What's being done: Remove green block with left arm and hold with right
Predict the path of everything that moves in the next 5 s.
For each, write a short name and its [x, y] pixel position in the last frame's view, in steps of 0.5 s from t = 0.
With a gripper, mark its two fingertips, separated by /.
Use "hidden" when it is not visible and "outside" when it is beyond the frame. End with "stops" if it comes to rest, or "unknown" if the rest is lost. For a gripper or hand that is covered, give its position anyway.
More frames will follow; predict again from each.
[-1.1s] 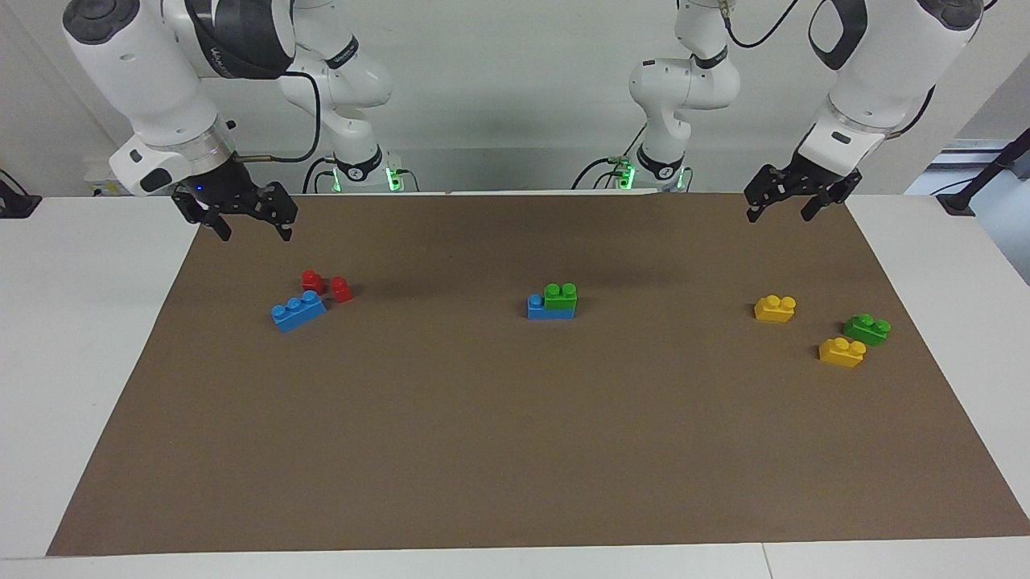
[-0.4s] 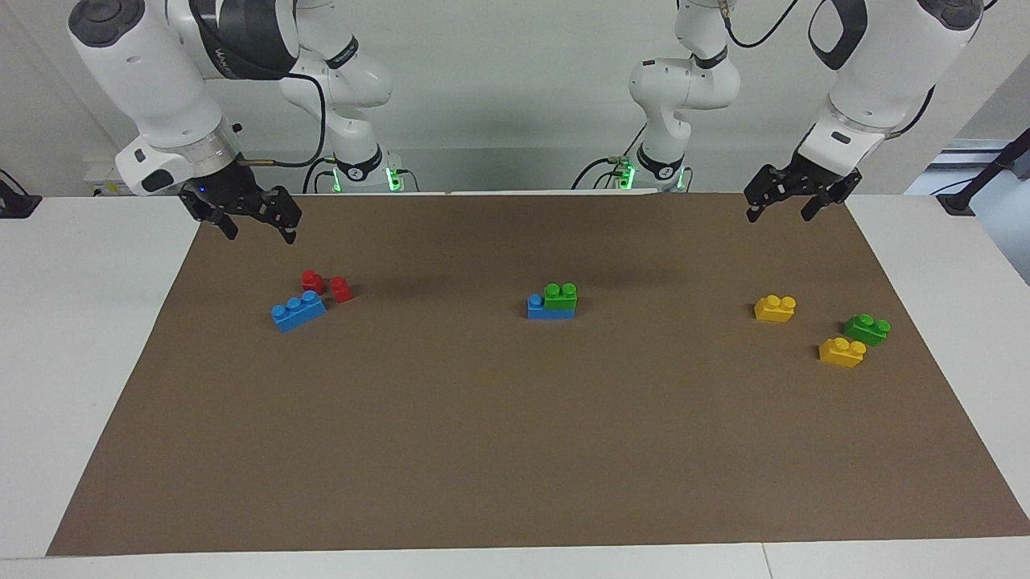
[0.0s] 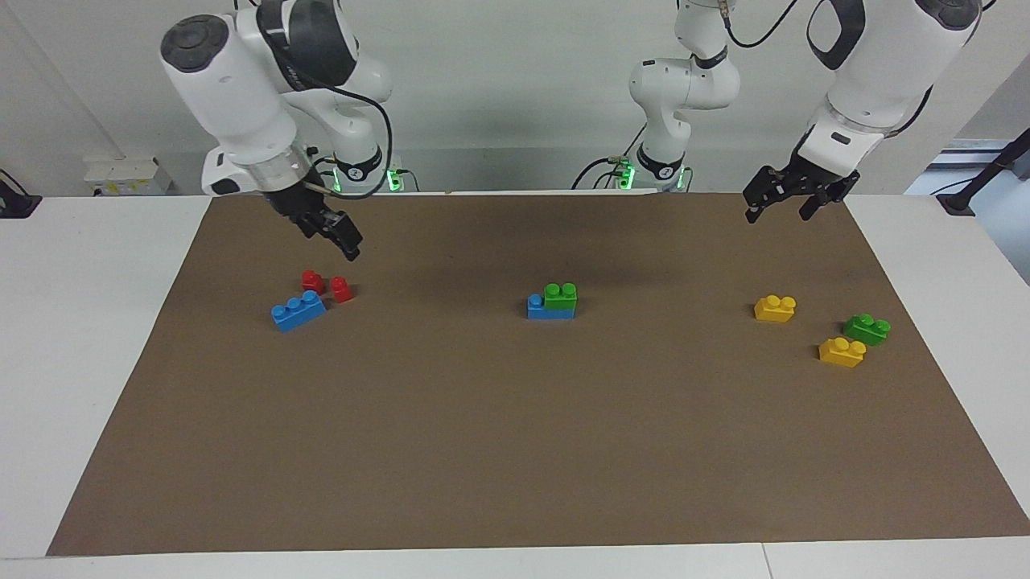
green block: [560, 296] [560, 296] [560, 296] [560, 296] [560, 296] [560, 296] [560, 297] [558, 298] [561, 298] [591, 287] [681, 267]
long blue block: [550, 309] [550, 309] [550, 309] [550, 309] [550, 309] [550, 309] [552, 310] [550, 310] [552, 312] [542, 315] [478, 329]
robot's left gripper: [754, 219]/[803, 215] [713, 232]/[750, 212] [638, 249]/[653, 218] [596, 274]/[593, 241] [584, 296]/[575, 262] [579, 302]/[567, 269] [576, 310]/[564, 277] [575, 313]/[565, 285] [570, 308]/[565, 296] [602, 292]/[597, 279] [697, 275]/[694, 262]
robot's right gripper: [319, 235]/[357, 257] [420, 246]/[438, 281] [480, 266]/[487, 304] [509, 277]/[513, 312] [523, 286]/[525, 321] [533, 296]/[536, 326] [535, 308]/[536, 321] [535, 308]/[536, 320] [534, 311]/[534, 324] [536, 311]/[536, 324] [457, 332]/[459, 346]

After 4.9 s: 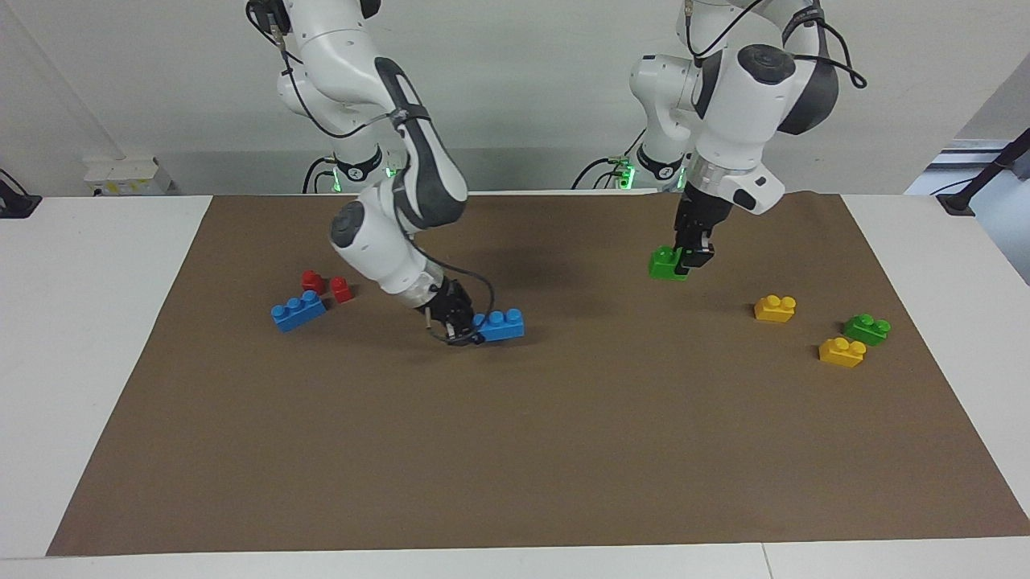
green block: [669, 264] [741, 286] [759, 338] [752, 357] stops
long blue block: [499, 326] [363, 341] [342, 343] stops
robot's left gripper: [683, 273]/[679, 260] [756, 297]/[756, 284] [771, 350]/[772, 337] [765, 368]/[766, 355] [768, 378]/[777, 348] [790, 357]/[811, 328] [793, 275]/[834, 259] [778, 216]/[824, 206] stops
robot's right gripper: [482, 328]/[483, 341] [347, 343]/[346, 357] [328, 344]/[327, 358] [324, 344]/[323, 358] [326, 341]/[325, 361] [319, 330]/[320, 365] [284, 279]/[304, 306] [249, 216]/[292, 225] [237, 217]/[292, 218] [230, 221]/[286, 222] [227, 224]/[284, 225]

